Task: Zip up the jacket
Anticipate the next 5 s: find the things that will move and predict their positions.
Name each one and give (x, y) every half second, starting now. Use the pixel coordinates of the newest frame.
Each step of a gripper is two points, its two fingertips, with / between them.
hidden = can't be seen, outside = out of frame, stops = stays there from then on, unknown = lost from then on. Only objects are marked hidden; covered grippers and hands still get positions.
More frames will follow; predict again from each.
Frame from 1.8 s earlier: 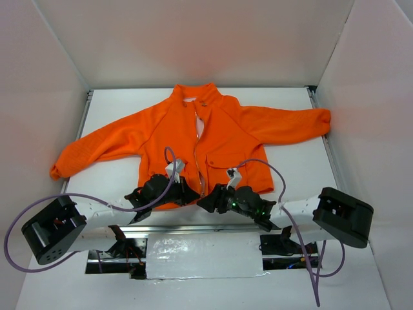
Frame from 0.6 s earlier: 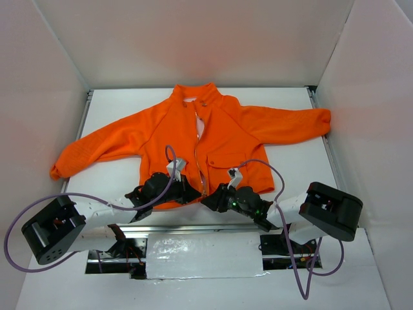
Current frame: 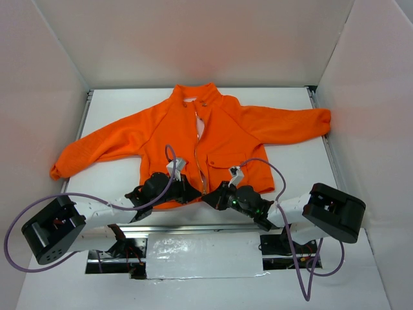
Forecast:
robot's left gripper: (201, 193)/(201, 193) (201, 192)/(201, 192) (201, 191)/(201, 191) (202, 191)/(202, 191) (202, 193)/(202, 193) (203, 198)/(203, 198) (204, 204)/(204, 204) (205, 204)/(205, 204) (205, 208)/(205, 208) (206, 204)/(206, 204) (206, 204)/(206, 204)
robot's right gripper: (202, 197)/(203, 197) (202, 196)/(202, 196) (203, 194)/(203, 194) (203, 190)/(203, 190) (204, 191)/(204, 191) (205, 193)/(205, 193) (203, 182)/(203, 182) (199, 153)/(199, 153) (200, 119)/(200, 119) (186, 105)/(186, 105) (191, 100)/(191, 100)

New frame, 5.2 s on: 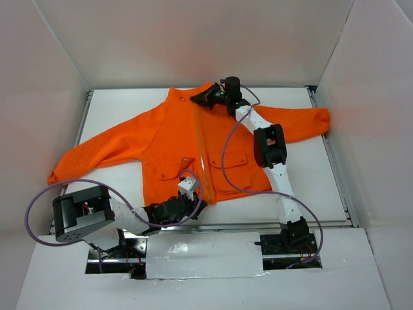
orange zip-up jacket: (196, 149) (200, 143) (202, 142) (208, 146) (209, 147) (208, 146) (208, 144) (208, 145) (207, 148) stops
robot's left gripper: (207, 204)/(207, 204) (214, 204)/(214, 204) (216, 202)/(216, 202) (216, 212)/(216, 212) (213, 212)/(213, 212) (201, 211)/(201, 211) (206, 208)/(207, 208) (203, 210)/(212, 208) (184, 211)/(204, 209) (151, 166)/(170, 156) (110, 157)/(133, 147)
robot's right gripper: (191, 97)/(191, 97) (204, 81)/(204, 81) (205, 81)/(205, 81) (220, 84)/(220, 84) (219, 90)/(219, 90) (231, 81)/(231, 81) (222, 75)/(222, 75) (226, 61)/(226, 69) (231, 46)/(241, 63) (237, 101)/(260, 109) (261, 131)/(284, 137)

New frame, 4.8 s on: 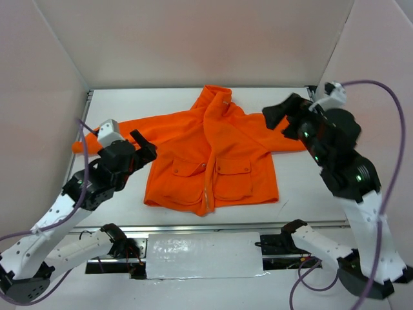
orange zip-up jacket: (206, 149) (206, 149) (206, 149) (202, 150) (194, 154) stops
robot's left gripper: (131, 157)/(152, 146) (94, 165)/(118, 153) (104, 168)/(130, 160) (112, 165)/(137, 160) (115, 165)/(140, 160) (117, 165)/(142, 161) (162, 148)/(182, 142) (145, 157)/(160, 145) (136, 153)/(151, 139) (129, 124)/(149, 115) (76, 154)/(101, 140)
robot's right gripper: (264, 110)/(286, 117) (259, 142)/(281, 148) (202, 113)/(222, 114) (207, 126)/(207, 126) (181, 111)/(184, 112) (219, 129)/(231, 135) (230, 125)/(246, 132) (250, 128)/(262, 134) (269, 133)/(281, 142) (233, 112)/(254, 118) (287, 142)/(310, 146)

